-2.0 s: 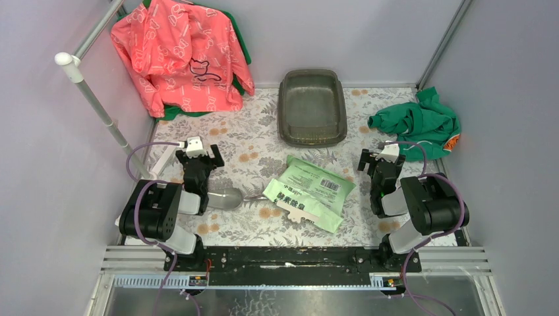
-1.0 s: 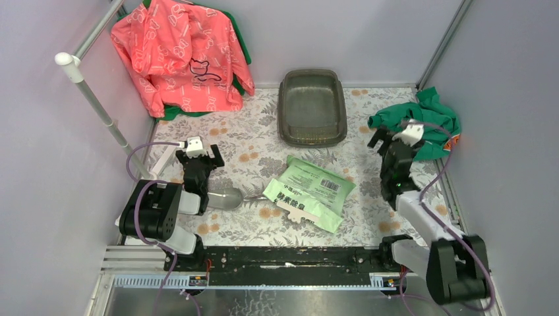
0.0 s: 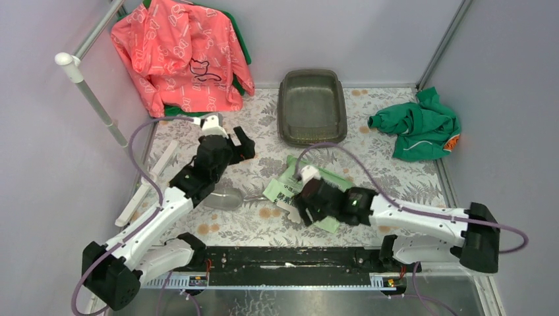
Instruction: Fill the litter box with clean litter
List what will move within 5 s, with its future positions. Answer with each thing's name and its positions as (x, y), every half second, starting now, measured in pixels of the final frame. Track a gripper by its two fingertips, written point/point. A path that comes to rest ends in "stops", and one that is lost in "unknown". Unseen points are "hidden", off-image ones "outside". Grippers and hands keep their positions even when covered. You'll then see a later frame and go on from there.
beige bag clip: (296, 212) hidden hidden hidden hidden hidden hidden hidden hidden (374, 182) hidden
robot's left gripper: (230, 147)/(252, 141) (234, 171)/(253, 163) (233, 171)/(251, 162) (233, 171)/(251, 162) (234, 171)/(251, 162) (235, 173)/(252, 164) (235, 174)/(252, 165) (235, 174)/(252, 166) (236, 175)/(253, 167) (250, 178)/(264, 170) (253, 169)/(262, 164)
robot's right gripper: (301, 214)/(316, 203) (289, 228)/(301, 212) (289, 217)/(299, 203) (295, 200)/(306, 191) (311, 188)/(317, 184) (301, 198)/(312, 188) (299, 197)/(304, 191) (302, 183)/(304, 182) (375, 161)/(377, 162) (366, 170)/(383, 175) (334, 175)/(350, 176)

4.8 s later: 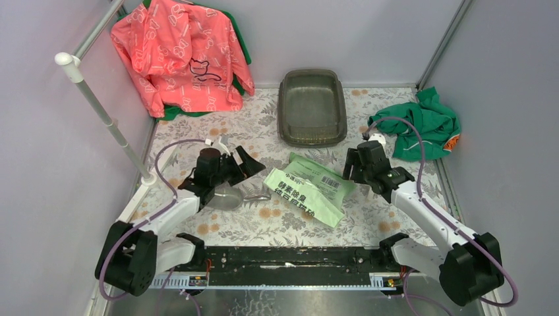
robot's left gripper: (252, 174)/(265, 166) (259, 170)/(260, 169) (260, 176)/(268, 173) (262, 182)/(270, 179) (263, 183)/(271, 180) (263, 184)/(271, 181) (264, 184)/(272, 181) (265, 184)/(273, 182) stops
robot's right gripper: (344, 171)/(362, 174) (317, 187)/(328, 187) (299, 206)/(307, 203) (298, 201)/(308, 195) (292, 195)/(301, 189) (283, 200)/(291, 192) (282, 200)/(290, 192) (281, 198)/(291, 188) (279, 193)/(290, 184) (277, 192)/(287, 184) (283, 196)/(291, 188)

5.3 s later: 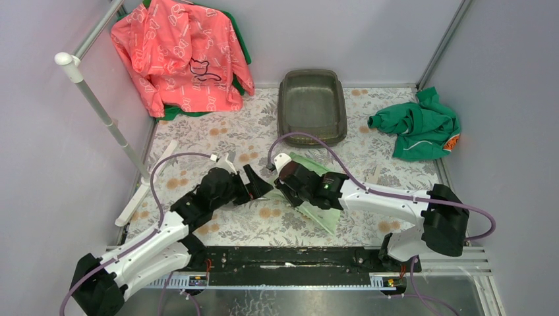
green litter bag: (311, 191) (311, 191) (312, 190) (312, 189) (313, 188) hidden (325, 172) (319, 174) (318, 172) hidden hidden
robot's left gripper: (256, 193)/(273, 187) (252, 197)/(265, 187) (267, 204)/(279, 192) (270, 197)/(282, 182) (275, 188)/(278, 185) (289, 168)/(289, 168) (314, 142)/(314, 142) (309, 151)/(309, 151) (302, 161)/(302, 161) (307, 159)/(307, 159) (295, 199)/(295, 199)
robot's right gripper: (286, 197)/(289, 194) (288, 194)/(288, 194) (291, 179)/(291, 179) (289, 182)/(289, 182) (288, 184)/(288, 184) (294, 168)/(294, 168) (316, 143)/(316, 143) (317, 135)/(317, 135) (315, 132)/(315, 132) (324, 120)/(324, 120) (312, 156)/(312, 156)

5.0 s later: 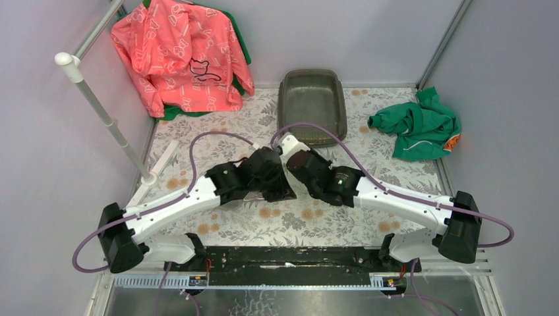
robot's left gripper: (296, 197)/(296, 197) (285, 196)/(285, 196) (292, 202)/(295, 201) (290, 204)/(297, 202) (290, 205)/(294, 202) (281, 212)/(289, 207) (276, 212)/(284, 207) (272, 189)/(277, 186) (277, 190)/(281, 188) (258, 196)/(262, 193) (238, 188)/(253, 181)
robot's right gripper: (313, 155)/(313, 155) (305, 168)/(305, 168) (306, 177)/(306, 177) (303, 192)/(303, 192) (304, 194)/(304, 194) (296, 195)/(296, 195) (293, 190)/(293, 190) (297, 172)/(297, 172) (301, 172)/(301, 172) (294, 173)/(294, 173) (285, 176)/(295, 171)

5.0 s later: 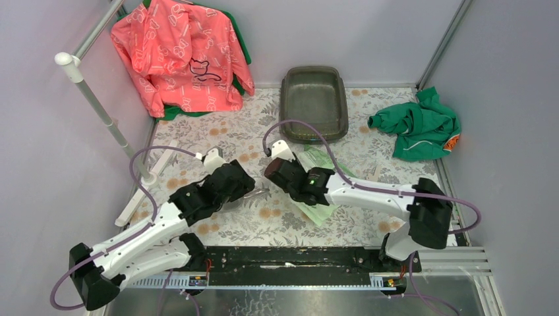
metal scoop: (233, 198) (233, 198) (233, 198) (233, 198) (233, 198) (233, 199) (232, 200) (232, 198) (232, 194) (260, 181) (299, 162)
robot's left gripper: (240, 188)/(253, 181) (216, 187)/(236, 173) (207, 193)/(226, 178) (197, 199)/(217, 184) (185, 204)/(203, 187) (194, 196)/(212, 179) (184, 191)/(198, 173) (181, 191)/(195, 173) (181, 191)/(195, 173) (183, 188)/(198, 171) (218, 163)/(237, 151)
robot's right gripper: (286, 177)/(295, 171) (253, 192)/(273, 175) (245, 205)/(254, 186) (234, 199)/(238, 179) (221, 204)/(223, 188) (244, 199)/(249, 182) (227, 189)/(233, 175) (232, 194)/(237, 182) (233, 188)/(233, 188) (225, 169)/(225, 169) (292, 117)/(292, 117)

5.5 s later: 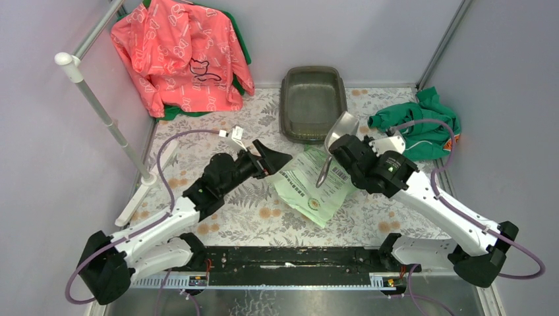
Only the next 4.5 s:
metal scoop: (336, 145) (329, 147) (318, 145) (311, 145) (315, 144) (306, 147) (292, 165) (286, 180) (285, 184) (294, 176)
robot's left gripper: (279, 161)/(292, 157) (301, 164)/(309, 164) (309, 168)/(318, 169) (313, 170)/(319, 171) (315, 174)/(317, 174) (302, 179)/(304, 179) (281, 206)/(282, 206) (275, 218)/(276, 219) (276, 221)/(277, 222) (276, 206)/(286, 210)
robot's right gripper: (346, 151)/(346, 151) (337, 154)/(337, 154) (324, 151)/(324, 151) (319, 151)/(319, 151) (321, 151)/(323, 152) (323, 150)/(348, 154) (314, 171)/(335, 159) (302, 174)/(317, 161) (294, 172)/(297, 168) (306, 169)/(306, 169)

